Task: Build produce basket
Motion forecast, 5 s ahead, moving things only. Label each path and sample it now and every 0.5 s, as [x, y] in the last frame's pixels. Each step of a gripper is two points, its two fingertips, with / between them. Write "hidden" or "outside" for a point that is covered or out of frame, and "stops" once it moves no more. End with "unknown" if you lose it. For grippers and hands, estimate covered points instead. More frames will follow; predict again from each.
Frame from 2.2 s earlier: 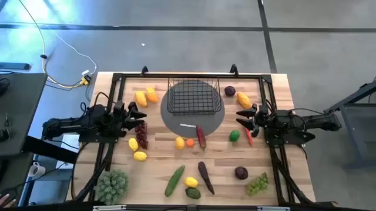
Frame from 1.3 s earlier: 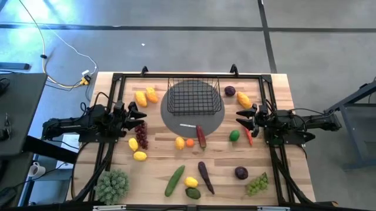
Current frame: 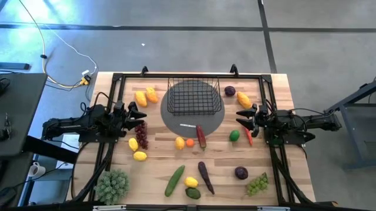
robot's right gripper: [236, 119]/[236, 113] [236, 119]/[236, 113] [236, 119]/[236, 113] [236, 116]/[236, 111] [241, 104]/[244, 100] [245, 98]/[249, 95] [245, 94]/[251, 92] [241, 94]/[248, 92] [239, 94]/[252, 90] [241, 99]/[253, 94] [241, 103]/[253, 97]

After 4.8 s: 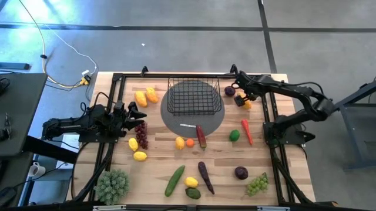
orange-yellow mango: [244, 100] [245, 100] [246, 100] [250, 101] [250, 98] [242, 91] [227, 79] [224, 69] [217, 66] [206, 77] [204, 85]
robot's right gripper: [241, 102]/[253, 96] [241, 104]/[252, 98] [243, 104]/[250, 101] [247, 105]/[253, 103] [247, 101]/[254, 100] [235, 93]/[241, 94] [222, 81]/[227, 81] [220, 71]/[224, 69] [212, 69]/[217, 66] [203, 83]/[208, 81] [202, 91]/[208, 88]

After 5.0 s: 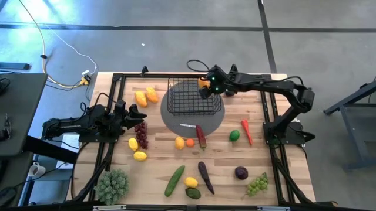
orange-yellow mango: [204, 85] [207, 88] [204, 94] [204, 102] [203, 105] stops
robot's left gripper: [147, 117]/[144, 120] [147, 116]/[144, 120] [147, 115]/[144, 118] [141, 99]/[140, 102] [136, 87]/[139, 90] [134, 84]/[139, 86] [139, 89]/[145, 89] [139, 88]/[143, 88] [137, 88]/[141, 88] [137, 94]/[141, 93] [135, 100]/[144, 97]
robot's right gripper: [202, 91]/[208, 88] [204, 92]/[211, 89] [205, 89]/[212, 87] [200, 77]/[207, 73] stops

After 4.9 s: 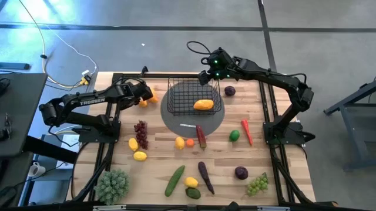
orange-yellow mango: [141, 98] [141, 98] [142, 98] [141, 98] [140, 98] [139, 98] [140, 93] [151, 83] [164, 79] [178, 81] [186, 86]
robot's left gripper: [136, 100]/[144, 97] [133, 101]/[143, 96] [136, 101]/[146, 97] [135, 101]/[145, 98] [134, 101]/[143, 98] [135, 100]/[142, 99] [137, 96]/[143, 94] [151, 82]/[156, 82] [164, 78]/[168, 81] [177, 79]/[181, 85] [186, 84]/[190, 91]

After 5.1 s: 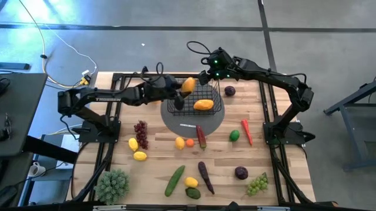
orange-yellow mango: [187, 87] [191, 95] [192, 97] [189, 102] stops
robot's left gripper: [187, 86]/[191, 92] [190, 94]/[194, 100] [190, 95]/[195, 102] [188, 91]/[194, 97] [177, 79]/[183, 84] [167, 82]/[173, 88] [166, 81]/[173, 88] [166, 80]/[172, 87] stops
robot's right gripper: [200, 76]/[207, 73] [200, 76]/[207, 73] [199, 76]/[206, 73] [197, 78]/[204, 76] [199, 83]/[205, 81] [206, 83]/[213, 80] [222, 70]/[229, 67] [234, 64]/[241, 59] [236, 64]/[243, 58] [237, 64]/[246, 55] [236, 80]/[243, 70]

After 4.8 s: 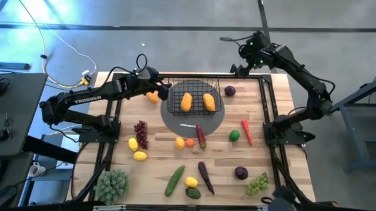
dark purple plum: [230, 91] [230, 91] [230, 91] [230, 91] [231, 90] [233, 87] [234, 84] [230, 82] [220, 82] [208, 86] [199, 91]
robot's right gripper: [238, 70]/[247, 60] [233, 86]/[238, 76] [228, 89]/[233, 80] [228, 91]/[234, 82] [228, 94]/[233, 85] [229, 94]/[233, 88] [231, 91]/[236, 86] [228, 87]/[232, 80] [215, 79]/[220, 72] [203, 84]/[207, 77] [195, 98]/[199, 91]

